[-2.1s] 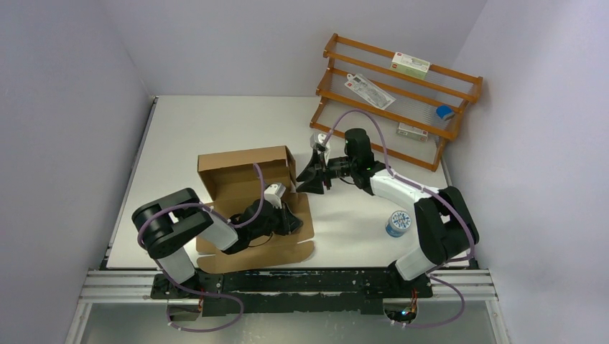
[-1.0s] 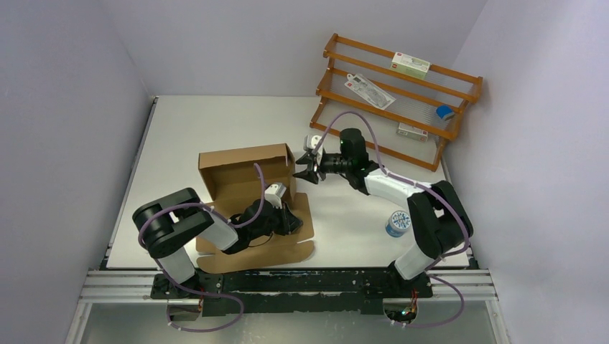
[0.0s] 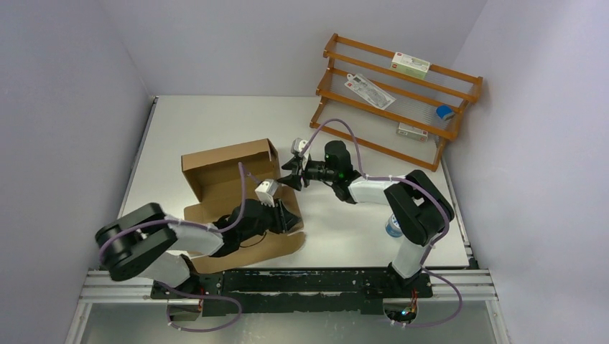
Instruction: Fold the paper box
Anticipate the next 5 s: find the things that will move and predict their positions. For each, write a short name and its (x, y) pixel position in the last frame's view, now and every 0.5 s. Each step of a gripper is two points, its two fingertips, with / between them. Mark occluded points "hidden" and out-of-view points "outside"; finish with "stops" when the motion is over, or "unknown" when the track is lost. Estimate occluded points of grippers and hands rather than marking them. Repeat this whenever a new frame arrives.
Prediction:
brown cardboard box: (243, 206) (243, 206) (242, 206) (240, 206) (239, 206) (237, 206) (236, 204) (245, 207) (257, 208) (261, 207) (262, 207)
robot's left gripper: (296, 216)/(301, 218) (278, 193)/(285, 195) (227, 133)/(242, 133) (234, 135)/(249, 137) (240, 136)/(254, 139) (242, 137)/(255, 140) (246, 137)/(258, 140) (254, 141)/(264, 144) (258, 143)/(269, 146) stops
robot's right gripper: (277, 180)/(281, 168) (275, 182)/(278, 170) (272, 181)/(275, 169) (269, 180)/(271, 167) (267, 176)/(269, 163) (263, 169)/(264, 156) (258, 162)/(261, 153) (265, 157)/(266, 155) (275, 155)/(276, 153) (273, 156)/(276, 152) (269, 155)/(272, 151)

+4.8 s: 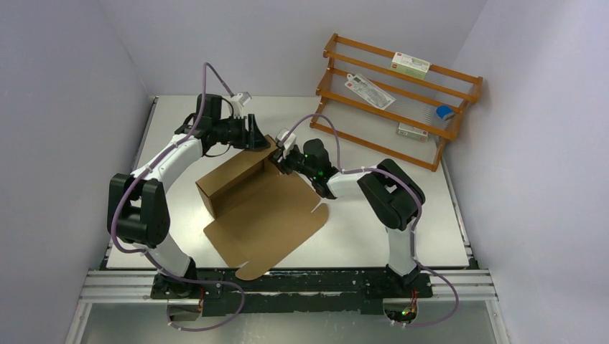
brown cardboard box: (261, 207) (264, 205) (264, 204) (264, 204) (262, 204) (262, 204) (262, 204) (263, 205) (262, 200) (267, 191) (281, 186)
robot's left gripper: (260, 145)/(270, 146) (260, 144)/(269, 145) (261, 144)/(270, 145) (261, 144)/(270, 145) (246, 136)/(261, 138) (228, 125)/(254, 136) (238, 145)/(261, 160) (237, 151)/(260, 166) (231, 149)/(255, 162) (232, 153)/(256, 164) (240, 189)/(261, 194)
robot's right gripper: (269, 158)/(273, 152) (270, 150)/(272, 149) (273, 149)/(274, 148) (272, 146)/(278, 143) (272, 151)/(286, 142) (293, 155)/(311, 147) (328, 184)/(349, 184) (324, 205)/(335, 206) (325, 207)/(325, 207) (331, 160)/(331, 160) (329, 117)/(330, 117)

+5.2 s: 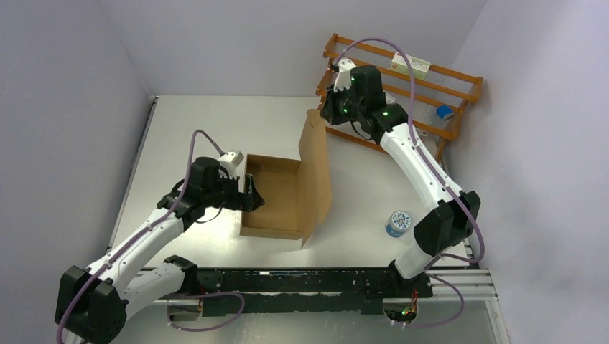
brown cardboard box: (288, 187) (279, 197) (278, 198) (276, 198) (272, 198) (267, 192) (273, 188) (279, 185) (279, 185) (280, 182) (279, 179)
robot's left gripper: (243, 197)/(263, 201) (245, 206)/(264, 207) (247, 206)/(265, 205) (244, 207)/(263, 206) (234, 204)/(255, 201) (245, 223)/(263, 218) (268, 215)/(283, 213) (289, 206)/(304, 205) (269, 183)/(291, 188) (274, 163)/(298, 170) (277, 150)/(302, 157)
robot's right gripper: (321, 114)/(321, 113) (299, 119)/(312, 112) (319, 154)/(334, 148) (314, 185)/(325, 183) (304, 187)/(314, 185) (287, 176)/(296, 174) (266, 152)/(275, 150) (302, 123)/(319, 118) (335, 150)/(358, 142) (334, 173)/(354, 160) (335, 162)/(354, 148)

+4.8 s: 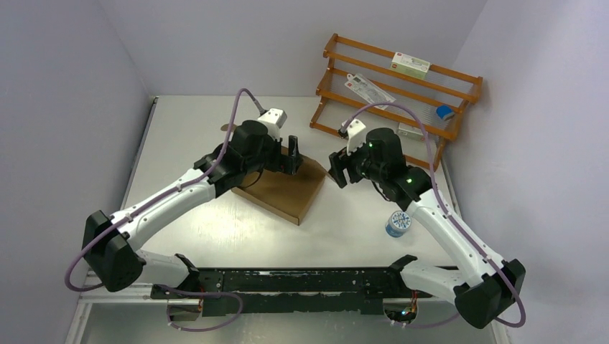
brown cardboard box: (279, 180) (279, 178) (279, 177) (281, 174) (277, 170) (274, 169) (271, 166) (269, 166) (264, 170) (263, 167) (262, 161)
robot's left gripper: (277, 152)/(302, 159) (276, 146)/(301, 152) (274, 145)/(298, 151) (265, 134)/(290, 142) (200, 103)/(229, 113) (194, 105)/(215, 122) (195, 103)/(214, 122) (200, 102)/(215, 126) (211, 112)/(219, 133) (219, 124)/(221, 130) (222, 122)/(223, 123)
robot's right gripper: (330, 171)/(348, 158) (323, 170)/(339, 153) (326, 169)/(334, 161) (328, 165)/(328, 164) (325, 160)/(325, 160) (321, 157)/(321, 157) (319, 156)/(320, 155) (316, 155)/(316, 155) (312, 156)/(312, 156) (312, 155)/(312, 155) (311, 149)/(311, 149)

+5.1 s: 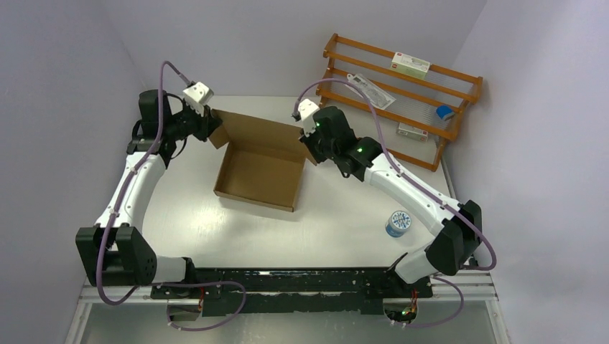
brown cardboard box: (262, 160) (268, 168) (269, 170) (271, 173) (273, 176) (273, 172) (271, 167) (271, 157) (277, 133) (277, 145) (277, 146)
robot's left gripper: (221, 121)/(223, 122) (222, 140)/(225, 140) (228, 143)/(234, 142) (219, 146)/(233, 146) (210, 153)/(225, 155) (217, 159)/(221, 160) (230, 159)/(233, 159) (238, 163)/(241, 162) (219, 153)/(233, 154) (222, 133)/(238, 135) (227, 144)/(242, 147)
robot's right gripper: (311, 146)/(311, 146) (311, 143)/(311, 143) (315, 144)/(315, 144) (315, 145)/(317, 144) (318, 146)/(327, 143) (319, 146)/(320, 146) (313, 143)/(314, 143) (309, 144)/(310, 144) (315, 141)/(315, 141) (320, 143)/(321, 142) (320, 148)/(325, 146)

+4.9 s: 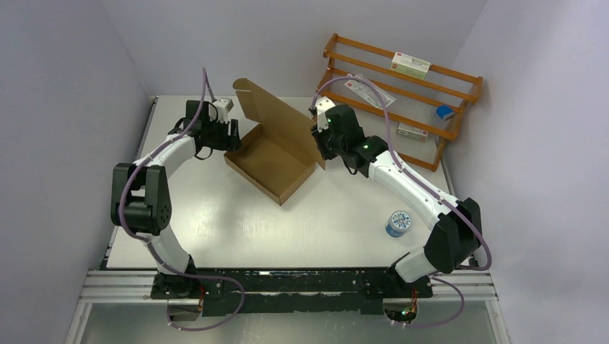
brown cardboard box: (277, 145) (278, 148) (274, 162) (275, 163) (275, 163) (275, 163) (280, 164) (281, 166) stops
robot's left gripper: (227, 143)/(242, 146) (233, 156)/(244, 158) (231, 179)/(242, 179) (214, 145)/(230, 151) (215, 129)/(227, 141) (229, 133)/(231, 137) (234, 139)/(234, 139) (237, 144)/(237, 144) (243, 141)/(243, 141) (244, 143)/(245, 143) (245, 151)/(246, 151)

